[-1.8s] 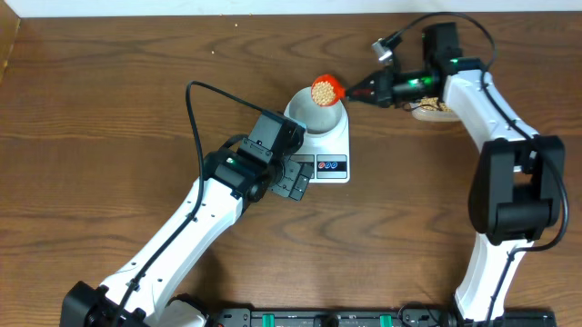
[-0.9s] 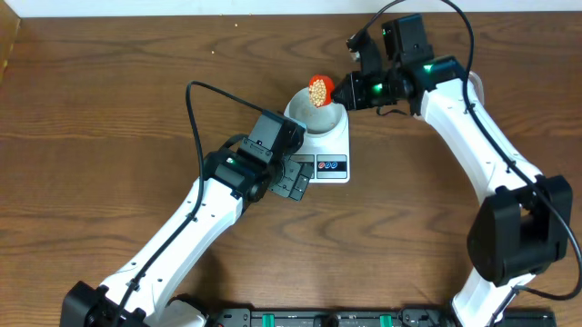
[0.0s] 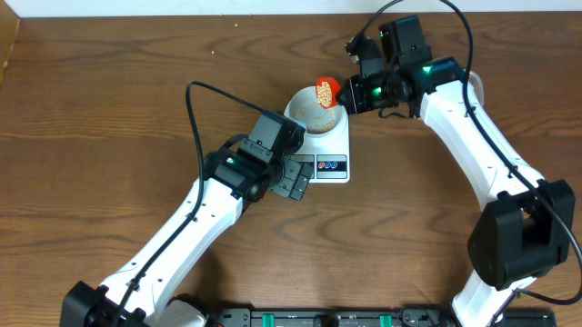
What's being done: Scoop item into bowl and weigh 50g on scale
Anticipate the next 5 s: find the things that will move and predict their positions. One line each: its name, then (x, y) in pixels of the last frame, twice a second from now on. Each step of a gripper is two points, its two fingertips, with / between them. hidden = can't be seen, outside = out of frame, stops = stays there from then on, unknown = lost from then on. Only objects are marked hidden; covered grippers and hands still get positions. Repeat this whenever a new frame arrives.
red measuring scoop: (331, 93) (323, 99) (320, 100) (319, 98) (314, 96) (333, 83) (416, 73) (462, 74) (457, 90) (445, 93) (449, 90)
robot's right gripper: (339, 98)/(339, 98) (332, 105)/(332, 105) (327, 109)/(327, 109) (329, 104)/(329, 104) (323, 103)/(323, 103) (337, 92)/(337, 92) (431, 76)/(431, 76) (465, 83)/(465, 83) (462, 97)/(462, 97) (442, 98)/(442, 98) (451, 94)/(451, 94)

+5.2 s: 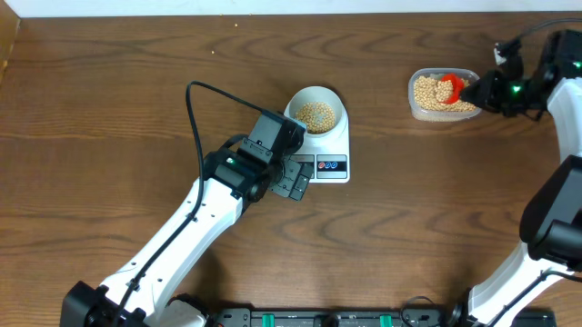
red measuring scoop: (452, 89) (448, 78) (399, 76) (366, 86) (339, 98) (327, 103) (325, 98) (324, 96) (323, 95) (318, 97) (316, 98)
robot's right gripper: (463, 94)/(463, 94) (465, 87)/(465, 87) (417, 82)/(417, 82) (366, 92)/(366, 92) (345, 101)/(345, 101) (335, 108)/(335, 108) (330, 104)/(330, 104) (332, 100)/(332, 100) (333, 101)/(333, 101) (328, 104)/(328, 104) (328, 104)/(328, 104)

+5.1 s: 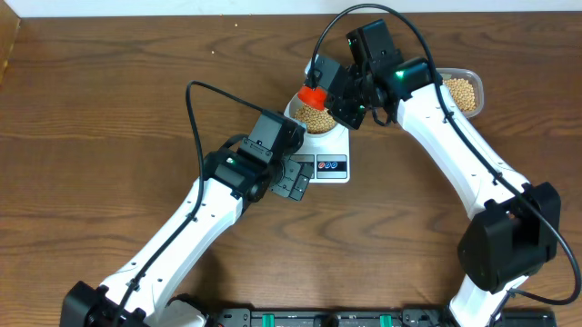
red measuring scoop: (316, 98) (312, 96) (364, 70) (436, 86) (450, 87) (450, 90) (450, 90) (451, 100) (443, 98) (442, 95) (459, 87)
robot's right gripper: (328, 104)/(328, 104) (325, 102)/(325, 102) (378, 77)/(378, 77) (439, 90)/(439, 90) (451, 92)/(451, 92) (452, 94)/(452, 94) (451, 94)/(451, 94) (451, 103)/(451, 103) (443, 108)/(443, 108) (451, 99)/(451, 99) (464, 93)/(464, 93)

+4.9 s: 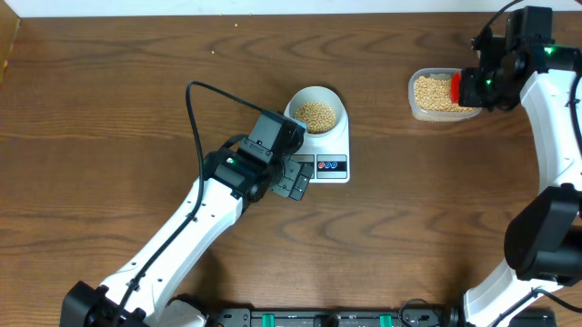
red measuring scoop: (459, 88) (457, 84) (454, 81) (446, 85) (437, 90) (441, 89) (447, 85) (438, 78) (386, 76) (345, 86) (330, 88)
robot's right gripper: (464, 95)/(464, 95) (461, 92)/(461, 92) (458, 88)/(458, 88) (452, 97)/(452, 97) (438, 97)/(438, 97) (438, 95)/(438, 95) (465, 97)/(465, 97) (456, 89)/(456, 89) (400, 83)/(400, 83) (354, 93)/(354, 93) (336, 95)/(336, 95)

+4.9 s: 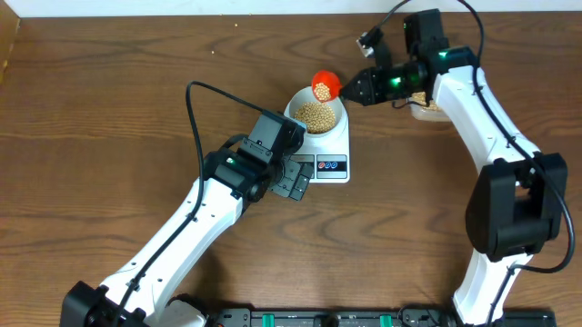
red measuring scoop: (330, 87) (328, 92) (325, 97) stops
robot's right gripper: (343, 93)/(343, 93) (334, 100)/(334, 100) (331, 104)/(331, 104) (332, 104)/(332, 104) (332, 104)/(332, 104) (334, 104)/(334, 104) (334, 105)/(334, 105) (334, 105)/(334, 105) (334, 105)/(334, 105) (334, 104)/(334, 104) (330, 107)/(330, 107)

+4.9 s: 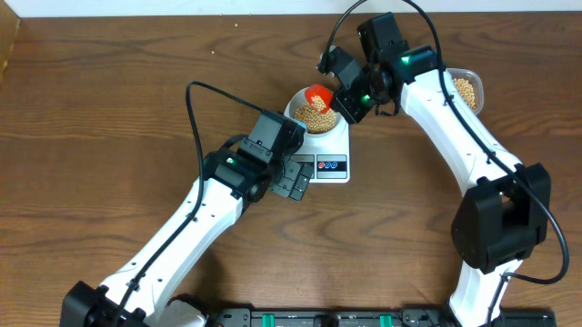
red measuring scoop: (322, 99) (322, 101) (330, 95) (336, 91) (433, 73) (461, 70) (465, 73) (465, 78) (463, 75) hidden hidden
robot's right gripper: (332, 106)/(332, 106) (334, 106)/(334, 106) (346, 98)/(346, 98) (347, 97)/(347, 97) (449, 76)/(449, 76) (477, 82)/(477, 82) (477, 83)/(477, 83) (477, 87)/(477, 87) (466, 82)/(466, 82) (487, 82)/(487, 82) (477, 78)/(477, 78)

